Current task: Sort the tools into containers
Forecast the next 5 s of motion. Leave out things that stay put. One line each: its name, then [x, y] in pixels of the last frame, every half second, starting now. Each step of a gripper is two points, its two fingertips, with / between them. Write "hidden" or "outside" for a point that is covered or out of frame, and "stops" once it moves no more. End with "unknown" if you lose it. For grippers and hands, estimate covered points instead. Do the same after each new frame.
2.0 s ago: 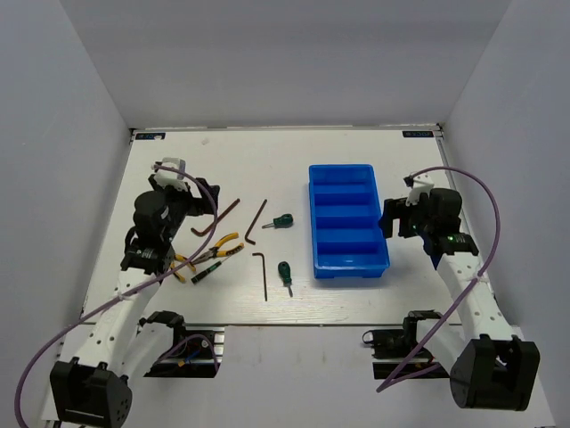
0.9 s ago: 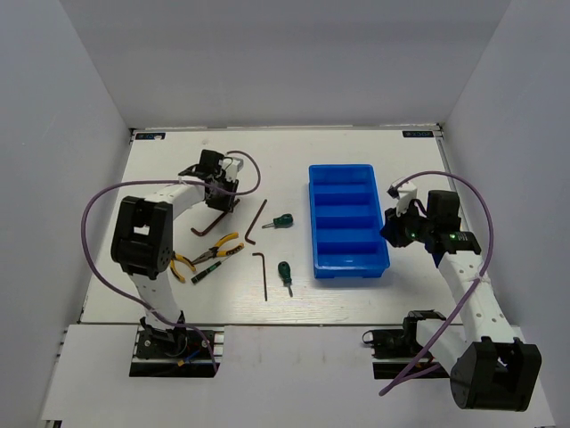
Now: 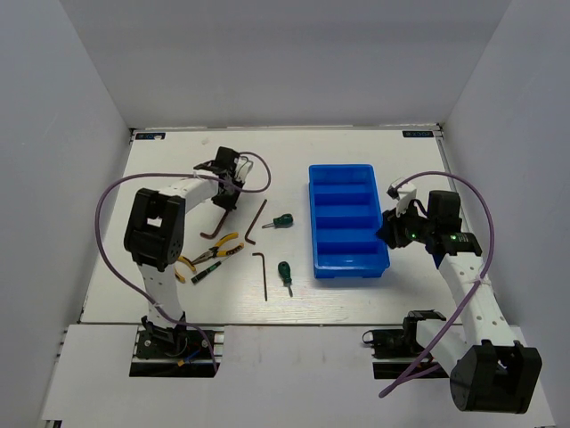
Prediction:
large hex key: [221, 218] [323, 154] [339, 173] [343, 180] [341, 186] stops
medium hex key: [256, 222] [256, 222] [256, 222] [256, 222] [255, 222] [252, 221] [251, 221] [250, 221] [252, 221] [252, 220] [274, 195]
robot's left gripper: [230, 208]/[231, 209] [330, 146]/[331, 148] [347, 168]/[348, 170] [348, 159]/[361, 173] [282, 169]/[296, 175] [256, 219]/[264, 222] [251, 216]/[258, 219] [246, 216]/[251, 218] [249, 219]/[253, 221] [252, 219]/[254, 219] [264, 192]/[266, 193]

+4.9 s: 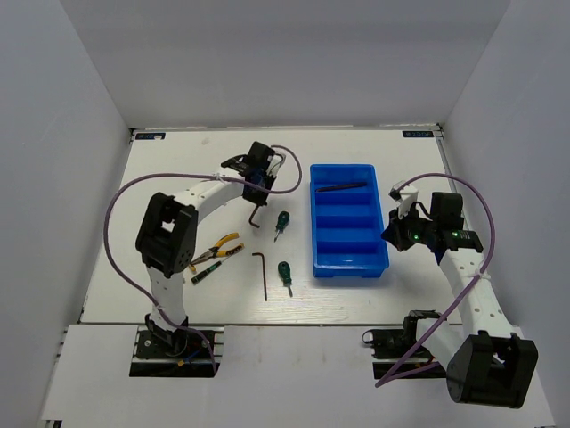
medium hex key: [260, 206] [316, 163] [343, 156] [343, 159] [340, 176] [342, 189] hidden [342, 189] stops
robot's left gripper: [259, 202]/[261, 203] [324, 143]/[326, 144] [341, 160]/[343, 161] [342, 155]/[344, 157] [335, 157]/[342, 164] [308, 173]/[310, 174] [258, 246]/[264, 247] [167, 221]/[198, 213] [149, 225]/[180, 217] stops
robot's right gripper: [382, 234]/[382, 234] [382, 234]/[382, 234] [383, 234]/[383, 234] [384, 233]/[384, 233] [385, 233]/[386, 232] [366, 237]/[368, 235] [320, 207]/[321, 207] [266, 256]/[272, 251] [260, 272]/[267, 267] [254, 271]/[260, 267] [255, 267]/[255, 266]

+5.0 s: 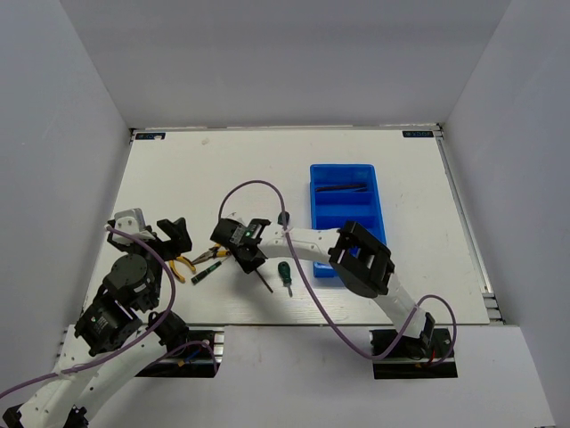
thin hex key: [256, 273] [262, 272] [272, 233] [302, 194] [342, 182] [341, 186] stops
stubby green screwdriver: [281, 225] hidden hidden [281, 225] [281, 225] [281, 225] [281, 225] [281, 225] [281, 225] [281, 225] [291, 199]
robot's left gripper: [151, 224]/[182, 217] [151, 224]/[182, 217] [152, 224]/[183, 217] [153, 224]/[185, 217] [156, 223]/[187, 217] [162, 221]/[193, 218] [222, 227]/[222, 227] [257, 215]/[278, 224] [278, 216]/[294, 222] [280, 219]/[290, 222] [284, 196]/[295, 200]
robot's right gripper: [255, 267]/[255, 266] [258, 268]/[258, 268] [246, 245]/[246, 245] [309, 175]/[309, 175] [345, 170]/[345, 170] [342, 177]/[342, 176] [341, 175]/[341, 175] [356, 205]/[356, 205] [370, 216]/[372, 215] stops

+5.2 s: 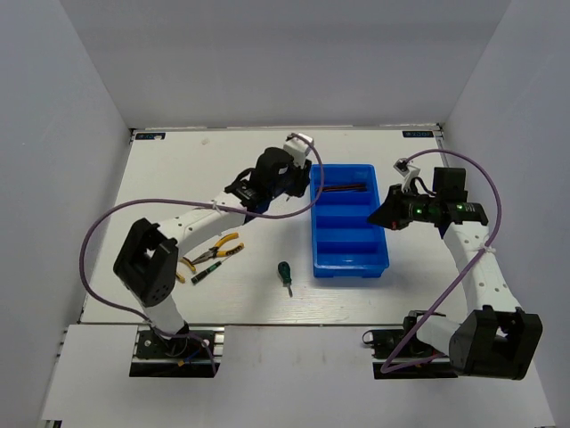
stubby green screwdriver: [296, 186] [331, 189] [338, 199] [350, 210] hidden [350, 210] [350, 210] [350, 210] hidden hidden [350, 210]
stubby green screwdriver: [285, 276] [285, 276] [285, 276] [285, 276] [285, 276] [285, 276] [285, 276] [287, 276] [296, 242] [304, 207] hidden
robot's left gripper: [299, 175]/[310, 181] [338, 185]/[345, 192] [338, 189]/[345, 196] [341, 189]/[341, 189] [222, 203]/[247, 209] [184, 209]/[213, 211] [190, 209]/[219, 215] stops
robot's right gripper: [367, 218]/[367, 218] [368, 222]/[369, 222] [365, 224]/[372, 219] [364, 224]/[366, 222] [299, 254]/[303, 246] [277, 261]/[291, 248] [277, 272]/[291, 260] [281, 280]/[291, 271] [273, 271]/[279, 262] [325, 202]/[332, 191] [346, 201]/[349, 190]

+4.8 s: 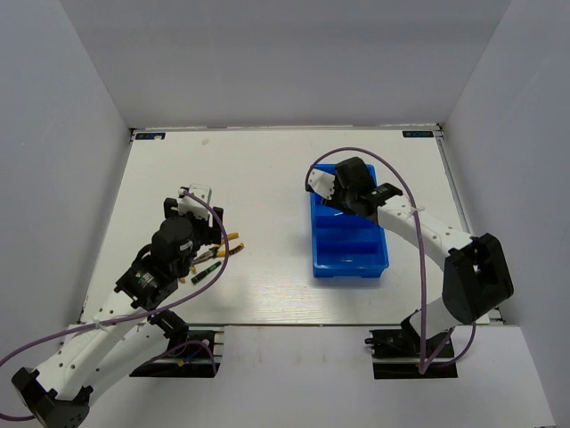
yellow-handled needle-nose pliers: [219, 250] [219, 250] [219, 250] [219, 250] [219, 250] [223, 248] [244, 219] [248, 218] [252, 218] stops
slim precision screwdriver: [209, 270] [209, 270] [209, 270] [209, 270] [209, 270] [229, 275] [276, 268] [283, 246] [289, 223] [288, 215] [285, 210]
robot's left gripper: [189, 208]/[218, 214] [190, 208]/[219, 215] [197, 210]/[223, 217] [225, 229]/[234, 233] [219, 232]/[232, 238] [224, 233]/[228, 235] [243, 195]/[246, 196] [302, 173]/[302, 173] [299, 174]/[299, 174] [243, 214]/[252, 218] [226, 206]/[239, 211]
robot's right gripper: [345, 202]/[349, 191] [342, 207]/[343, 196] [341, 209]/[343, 194] [343, 199]/[348, 190] [342, 251]/[342, 250] [346, 249]/[346, 248] [346, 255]/[350, 243] [356, 241]/[356, 241] [357, 238]/[358, 237] [354, 242]/[362, 233] [354, 242]/[362, 233]

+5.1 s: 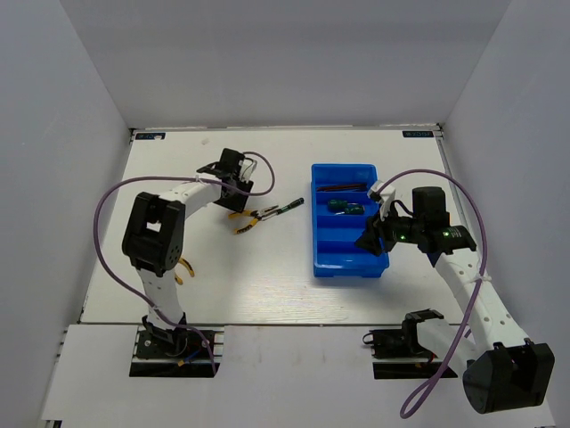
yellow-handled needle-nose pliers: [253, 218] [254, 210] [258, 195] [283, 185] [340, 197] [349, 209] [344, 215] [342, 226] [343, 234] stops
robot's left gripper: [227, 206]/[240, 211] [238, 211]/[238, 212] [239, 214]/[239, 214] [258, 187]/[258, 187] [321, 203]/[321, 203] [331, 211]/[331, 211] [324, 210]/[324, 210] [324, 218]/[324, 218] [328, 206]/[332, 215] [220, 207]/[242, 207] [182, 253]/[197, 243]
robot's right gripper: [354, 242]/[362, 233] [355, 242]/[363, 233] [354, 242]/[362, 233] [356, 241]/[365, 231] [408, 213]/[408, 213] [415, 213]/[415, 213] [414, 213]/[414, 213] [414, 213]/[414, 213] [413, 213]/[413, 213] [376, 228]/[381, 225] [374, 230]/[380, 227]

